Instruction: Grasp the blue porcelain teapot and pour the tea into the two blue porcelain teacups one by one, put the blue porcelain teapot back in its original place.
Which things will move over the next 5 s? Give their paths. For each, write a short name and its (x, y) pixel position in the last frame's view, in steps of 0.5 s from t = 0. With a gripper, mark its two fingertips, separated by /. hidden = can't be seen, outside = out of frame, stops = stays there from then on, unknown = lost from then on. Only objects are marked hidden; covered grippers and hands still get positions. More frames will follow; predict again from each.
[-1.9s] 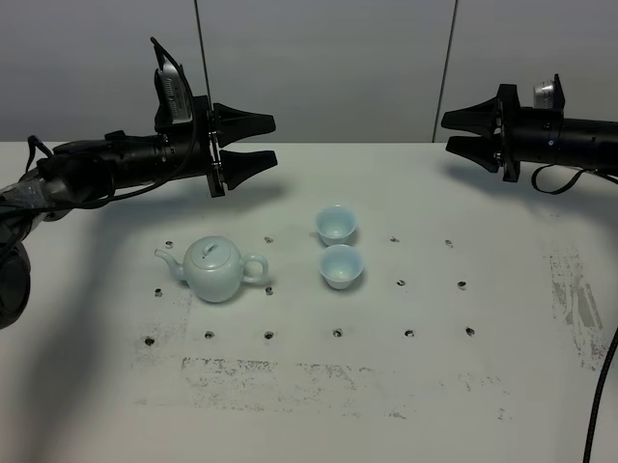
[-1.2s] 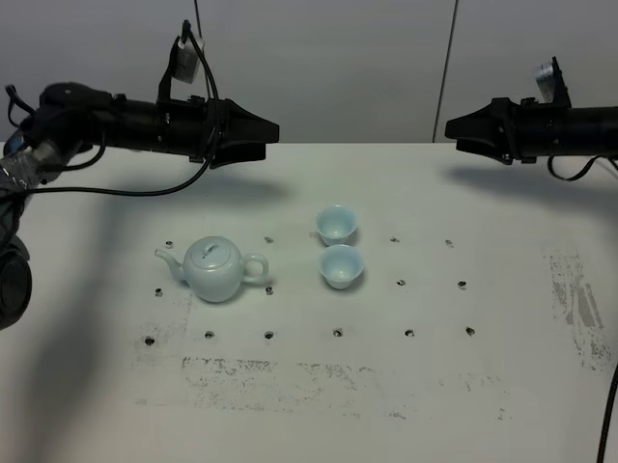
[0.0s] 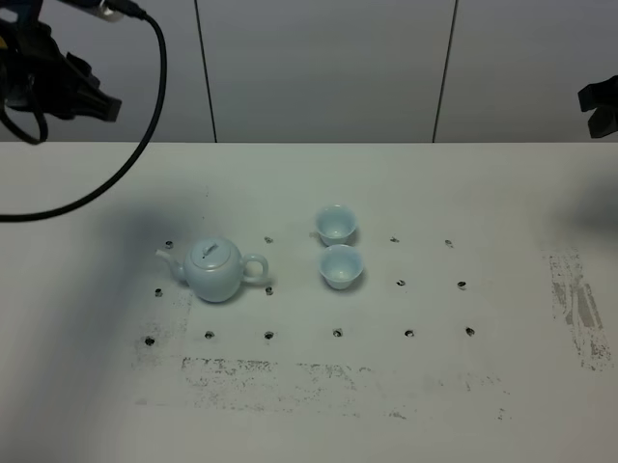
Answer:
left gripper: (104, 102)/(93, 79) (115, 137)/(104, 112) (138, 148)/(131, 125) (140, 143)/(134, 122) (141, 138)/(135, 117) (160, 135)/(158, 113) (210, 135)/(212, 112) (244, 201)/(250, 176) (265, 243)/(273, 219) (269, 269)/(277, 247) (262, 288)/(273, 269)
right gripper: (579, 99)/(591, 129) (606, 176)/(615, 202) outside outside outside outside outside outside outside outside outside

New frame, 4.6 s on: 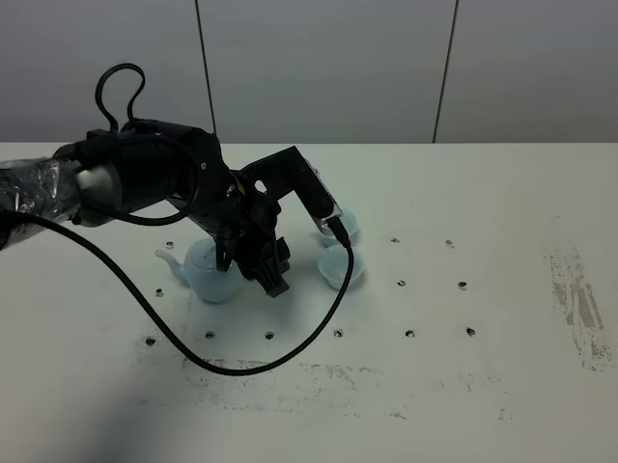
pale blue porcelain teapot: (213, 269) (216, 274) (218, 279) (218, 281) hidden hidden (215, 284) stops
left gripper: (268, 275)/(276, 254) (261, 291)/(272, 273) (253, 307)/(268, 292) (233, 313)/(255, 300) (246, 323)/(263, 307) (236, 327)/(249, 314) (213, 328)/(222, 320) (193, 324)/(195, 316) (185, 318)/(180, 310) (187, 311)/(179, 305) (189, 309)/(181, 303)

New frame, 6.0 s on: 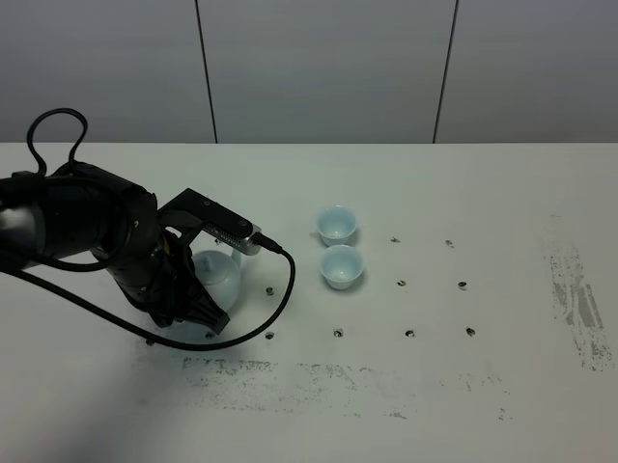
pale blue porcelain teapot: (212, 281) (215, 244) (218, 207) (237, 206) (263, 184) (267, 182) (272, 186) (278, 182) (281, 182) (285, 183) (287, 182)
left gripper: (188, 305)/(181, 299) (189, 266)/(182, 260) (189, 228)/(183, 221) (202, 218)/(197, 212) (229, 191)/(226, 184) (233, 182)/(231, 174) (239, 179)/(238, 171) (245, 171)/(244, 163) (250, 166)/(249, 158) (255, 163)/(254, 155) (260, 159)/(259, 151)

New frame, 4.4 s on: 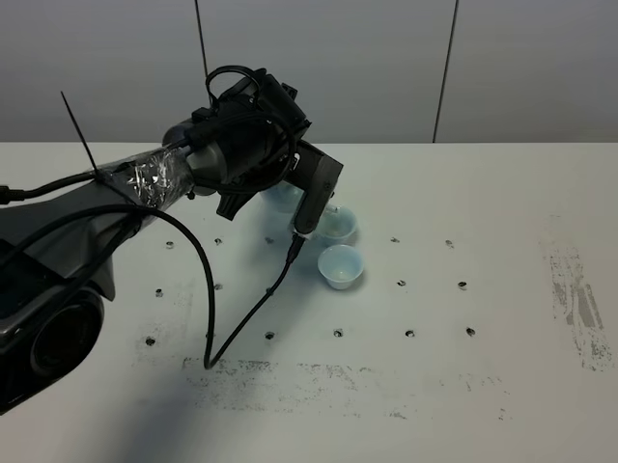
pale blue porcelain teapot: (284, 183) (286, 182) (287, 182) (287, 181) (287, 181) (287, 181) (287, 181) (288, 181) (281, 185) (270, 180) (264, 182)
left gripper: (254, 164)/(253, 156) (259, 160)/(258, 152) (260, 158)/(259, 150) (261, 157)/(260, 149) (262, 156)/(261, 148) (263, 155)/(262, 148) (263, 155)/(262, 148) (263, 156)/(262, 148) (252, 167)/(251, 159) (237, 173)/(235, 166) (229, 189)/(227, 181)

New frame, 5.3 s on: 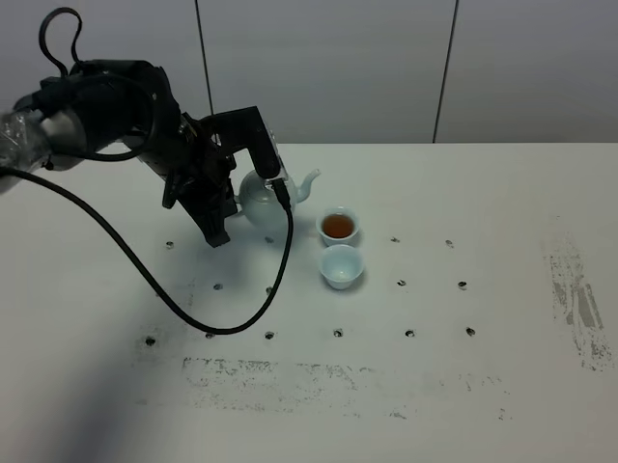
pale blue porcelain teapot: (269, 198) (267, 200) (264, 203) (271, 219) (275, 225) (281, 223) (289, 220) (295, 218) stops
left gripper: (235, 208)/(232, 201) (232, 209)/(229, 201) (229, 208)/(226, 201) (236, 213)/(234, 205) (241, 212)/(240, 204) (249, 205)/(248, 198) (260, 197)/(259, 190) (269, 191)/(268, 183) (272, 191)/(271, 183) stops

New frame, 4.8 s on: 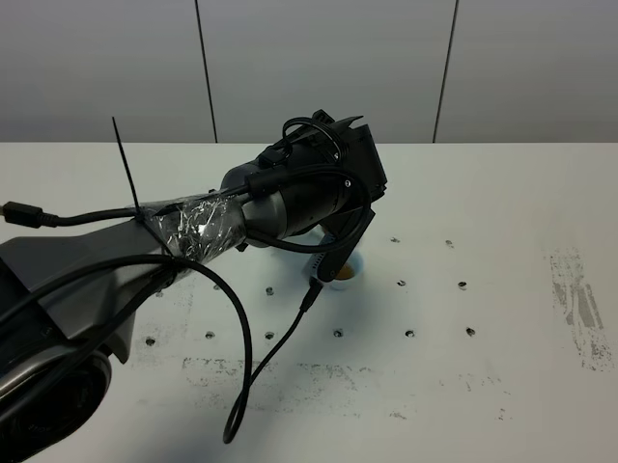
pale blue porcelain teapot: (297, 221) (298, 222) (298, 222) (298, 222) (299, 223) (301, 225) (296, 222) (289, 225) (269, 222) (277, 253) (276, 277)
left gripper: (276, 190)/(275, 182) (278, 191)/(277, 183) (278, 191)/(277, 183) (278, 191)/(277, 183) (279, 192)/(278, 184) (282, 193)/(281, 186) (272, 195)/(271, 187) (256, 210)/(255, 203) (233, 228)/(230, 220) (242, 265)/(238, 257) (242, 289)/(238, 282)

